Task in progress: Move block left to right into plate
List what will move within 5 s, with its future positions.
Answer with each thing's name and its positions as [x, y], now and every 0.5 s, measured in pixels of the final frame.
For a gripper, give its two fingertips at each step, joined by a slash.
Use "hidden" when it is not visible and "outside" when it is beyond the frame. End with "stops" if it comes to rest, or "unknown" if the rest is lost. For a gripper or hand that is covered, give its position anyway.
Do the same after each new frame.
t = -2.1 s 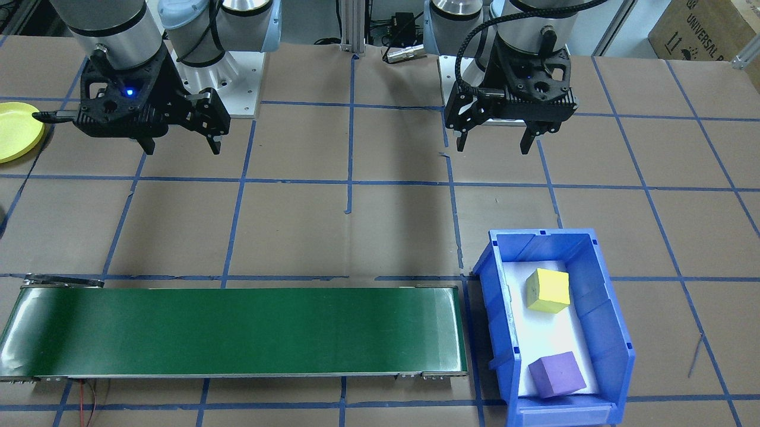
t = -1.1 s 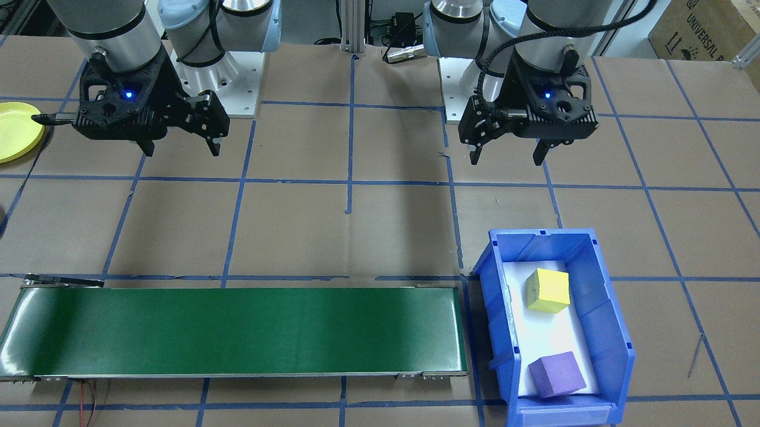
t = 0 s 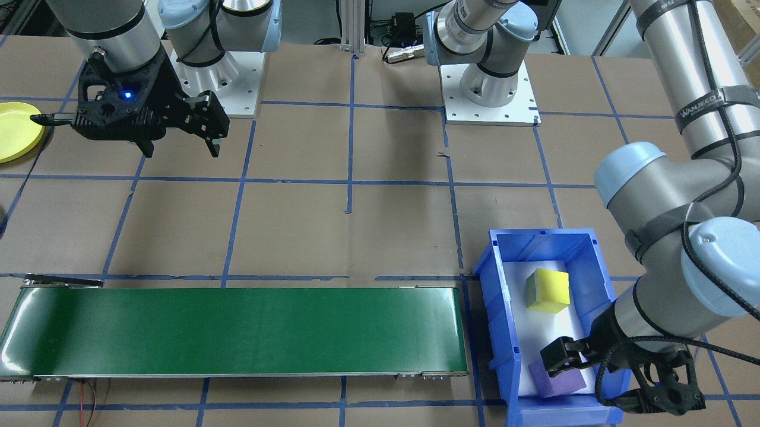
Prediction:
purple block: [557, 375] [557, 375] [557, 375] [563, 364] [575, 342] [522, 334] [457, 328] [397, 323] [377, 322] [356, 321] [336, 320]
right gripper: [549, 369]/[617, 399] [541, 376]/[605, 396] [534, 382]/[593, 393] [540, 376]/[592, 380] [558, 356]/[602, 357] [503, 344]/[548, 347] [435, 334]/[484, 340] [379, 322]/[431, 332] [429, 300]/[481, 318] [479, 278]/[531, 305] [526, 258]/[578, 292]

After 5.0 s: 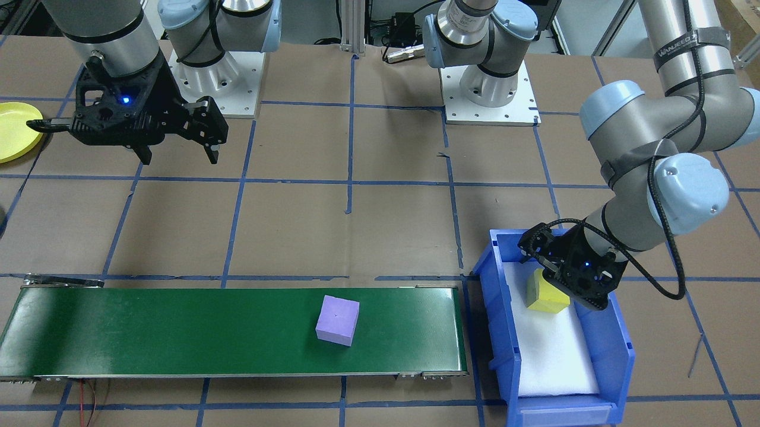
purple block: [337, 320] [318, 320] [298, 320] [278, 321] [258, 321] [237, 321] [217, 321] [197, 321] [177, 321] [158, 321] [138, 321]
yellow block: [547, 289] [547, 289] [547, 289] [547, 289] [547, 289] [550, 290] [550, 294] [511, 306] [472, 318] [447, 322] [422, 326]
left gripper: [146, 164]/[214, 163] [146, 164]/[214, 163] [146, 164]/[214, 163] [131, 178]/[196, 176] [101, 206]/[161, 202] [58, 238]/[112, 234] [2, 274]/[48, 272] [14, 291]/[57, 289] [26, 308]/[65, 305] stops
right gripper: [526, 257]/[578, 292] [528, 267]/[574, 298] [530, 277]/[571, 303] [530, 284]/[569, 306] [529, 286]/[568, 306] [531, 289]/[571, 306] [529, 292]/[572, 309] [489, 302]/[537, 319] [449, 313]/[502, 328] [423, 316]/[475, 331] [397, 320]/[449, 334]

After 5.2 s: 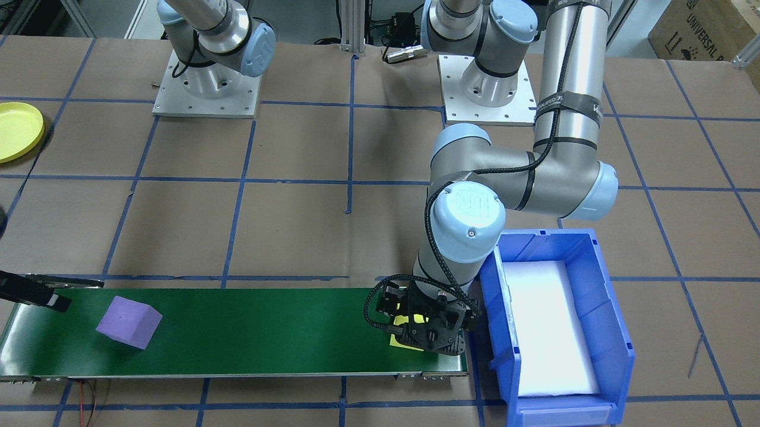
purple block: [128, 321] [108, 321] [89, 321] [70, 321] [53, 322] [38, 322] [30, 323] hidden hidden hidden hidden
yellow block: [410, 329] [392, 326] [373, 325] [353, 325] [334, 325] [315, 325] [297, 325] [279, 326] [260, 326] [241, 326] [220, 326]
left gripper: [26, 310]/[68, 307] [23, 315]/[63, 313] [23, 318]/[61, 318] [25, 319]/[62, 323] [25, 318]/[58, 328] [23, 314]/[47, 331] [21, 312]/[42, 333] outside outside outside outside
right gripper: [385, 321]/[436, 336] [411, 267]/[472, 279] [437, 216]/[501, 226] [463, 169]/[527, 176] [477, 141]/[540, 146] stops

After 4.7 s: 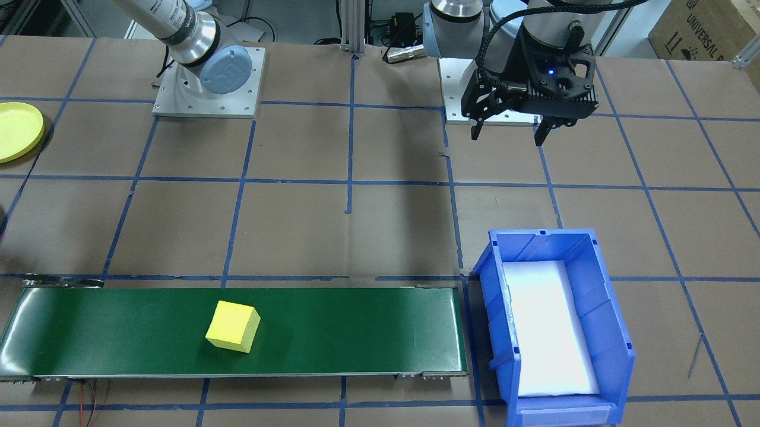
yellow block: [233, 326] [213, 326] [192, 326] [172, 326] [152, 326] [132, 326] [112, 326] [91, 326] [68, 325] [44, 323] [28, 321]
left gripper: outside outside outside outside outside [38, 320]/[76, 330] [47, 320]/[80, 333] [55, 320]/[85, 336] [46, 316]/[75, 330] [33, 310]/[62, 321] [24, 306]/[53, 316]

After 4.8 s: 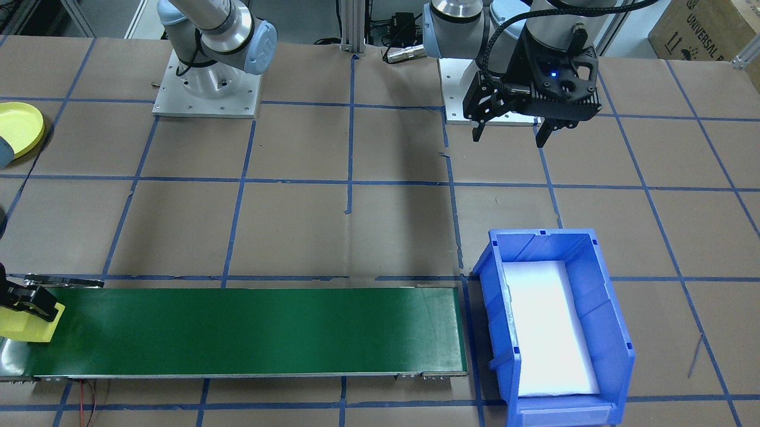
yellow block: [28, 321] hidden hidden hidden [4, 134] stops
left gripper: [24, 306]/[53, 316] outside outside outside [0, 133]/[9, 132] outside outside [7, 237]/[87, 225] [2, 218]/[51, 210] [0, 206]/[36, 199] [0, 198]/[34, 191]

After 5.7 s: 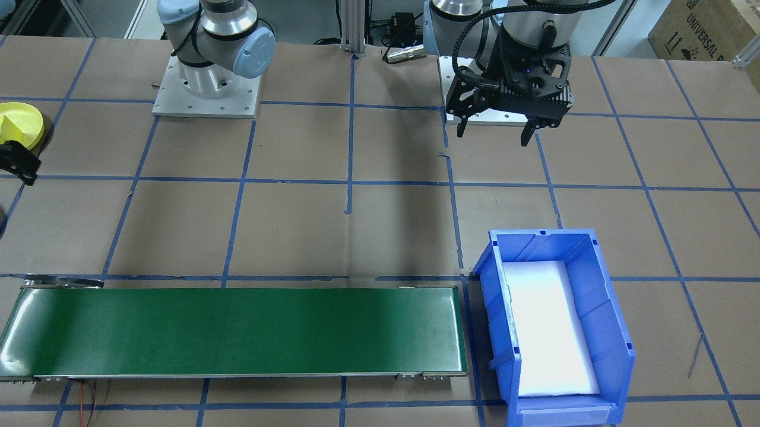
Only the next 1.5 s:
left gripper: [0, 187]/[31, 181] [45, 172]/[88, 171] [91, 156]/[145, 161] [136, 141]/[202, 151]

